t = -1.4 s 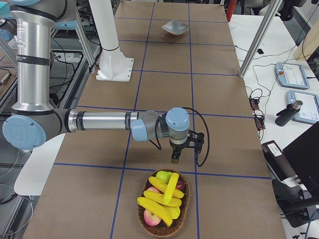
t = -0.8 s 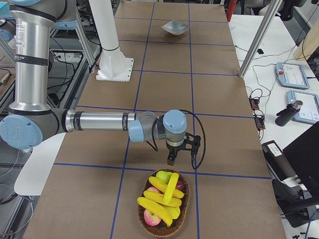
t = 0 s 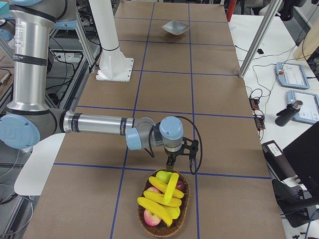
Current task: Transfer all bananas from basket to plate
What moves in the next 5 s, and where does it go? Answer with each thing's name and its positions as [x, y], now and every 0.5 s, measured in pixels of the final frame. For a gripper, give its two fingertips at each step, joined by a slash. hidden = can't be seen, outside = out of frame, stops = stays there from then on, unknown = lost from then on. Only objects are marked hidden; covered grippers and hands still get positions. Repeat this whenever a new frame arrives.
curved yellow banana: [171, 187] [171, 187] [171, 187] [171, 187] [171, 187] [171, 187] [171, 187] [171, 187] [173, 186] [174, 185] [178, 176]
robot's right gripper: [176, 149]/[172, 165] [178, 146]/[175, 163] [180, 153]/[181, 170] [172, 165]/[181, 180] [170, 169]/[183, 181] [163, 177]/[178, 187] [161, 181]/[176, 190] [161, 185]/[174, 193] [161, 186]/[173, 194] [169, 186]/[176, 190] [175, 174]/[182, 179]

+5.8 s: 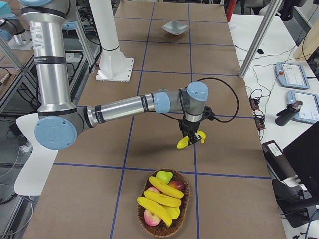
curved yellow banana: [191, 139] [190, 116] [189, 92] [186, 75] [181, 63] [179, 54] [180, 47] [180, 43] [181, 40] stops
robot's left gripper: outside/[179, 2] [187, 3]/[188, 5] [191, 15]/[194, 16] [187, 27]/[193, 28] [185, 31]/[190, 32] [186, 34]/[192, 33] [186, 37]/[192, 34] [183, 39]/[189, 36] [182, 40]/[187, 37] [182, 41]/[187, 38] [182, 40]/[185, 39]
robot's right gripper: [186, 134]/[190, 139] [188, 107]/[192, 111] [184, 85]/[186, 89] [177, 72]/[179, 75] [173, 62]/[175, 65] [172, 54]/[173, 58] [172, 45]/[172, 50] [172, 40]/[173, 46] [173, 38]/[173, 43] [173, 37]/[173, 42] [173, 35]/[173, 42]

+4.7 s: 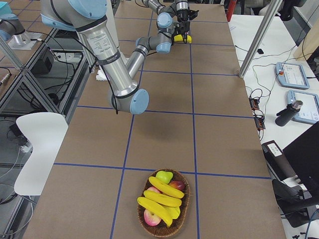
curved yellow banana: [181, 38] [180, 37] [177, 34] [174, 29] [172, 26] [173, 25] [174, 24] [175, 26] stops
robot's left gripper: [182, 41]/[186, 39] [182, 40]/[185, 39] [182, 40]/[184, 38] [178, 33]/[181, 31] [174, 26]/[176, 26] [176, 23]/[178, 24] [177, 24]/[179, 26] [178, 25]/[179, 27] [177, 22]/[180, 26] [180, 17]/[183, 21] [182, 12]/[183, 15]
robot's right gripper: [173, 37]/[173, 42] [173, 32]/[173, 43] [172, 36]/[173, 48] [176, 53]/[177, 66] [182, 62]/[182, 75] [184, 65]/[184, 78] [184, 66]/[184, 78] [185, 65]/[185, 78] [185, 65]/[185, 77] [192, 74]/[193, 87] [193, 100]/[196, 114]

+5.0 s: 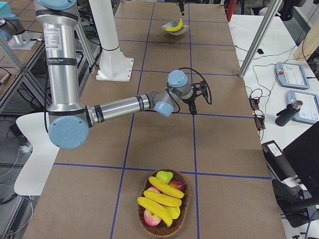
long yellow banana: [166, 188] [166, 188] [166, 188] [166, 188] [166, 188] [166, 188] [166, 188] [167, 187] [168, 185] [174, 179] [183, 168]
robot's right gripper: [193, 98]/[196, 112] [195, 123]/[199, 138] [191, 147]/[195, 161] [181, 170]/[183, 185] [179, 176]/[179, 189] [174, 180]/[174, 193] [172, 183]/[171, 195] [171, 184]/[171, 195] [173, 185]/[173, 192] [178, 182]/[179, 189] [190, 165]/[191, 172]

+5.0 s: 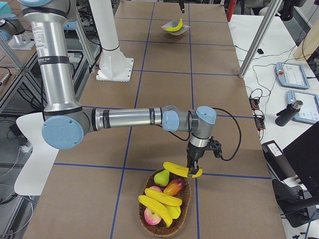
long yellow banana: [182, 171] [190, 140] [194, 111] [191, 86] [188, 66] [186, 55] [183, 50] [181, 47] [178, 43] [176, 41] [175, 40]
robot's left gripper: [182, 10]/[184, 13] [187, 13]/[189, 15] [191, 16]/[193, 17] [190, 23]/[193, 24] [187, 30]/[189, 30] [180, 35]/[181, 33] [175, 37]/[175, 34] [170, 40]/[170, 36] [169, 41]/[168, 37] stops
robot's right gripper: [189, 167]/[190, 174] [199, 136]/[200, 141] [198, 105]/[199, 110] [194, 80]/[194, 85] [191, 64]/[191, 69] [189, 53]/[189, 58] [184, 47]/[185, 53] [182, 43]/[183, 49] [180, 40]/[180, 46] [178, 38]/[179, 44] [178, 37]/[178, 43]

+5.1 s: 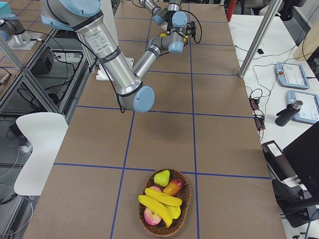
long yellow banana: [174, 39] [174, 39] [174, 38] [175, 35] [177, 30] [180, 24] [180, 26] [179, 27] [178, 28] stops
robot's left gripper: [168, 42]/[167, 38] [167, 42]/[167, 40] [167, 41]/[167, 40] [170, 39]/[171, 38] [173, 32]/[175, 32] [175, 28]/[177, 28] [175, 29]/[177, 30] [173, 30]/[176, 31] [173, 30]/[175, 31] [173, 29]/[176, 31] [176, 22]/[182, 23]
robot's right gripper: [178, 37]/[178, 43] [177, 37]/[178, 43] [177, 33]/[179, 45] [181, 39]/[182, 52] [186, 51]/[186, 64] [189, 56]/[189, 69] [192, 62]/[191, 75] stops

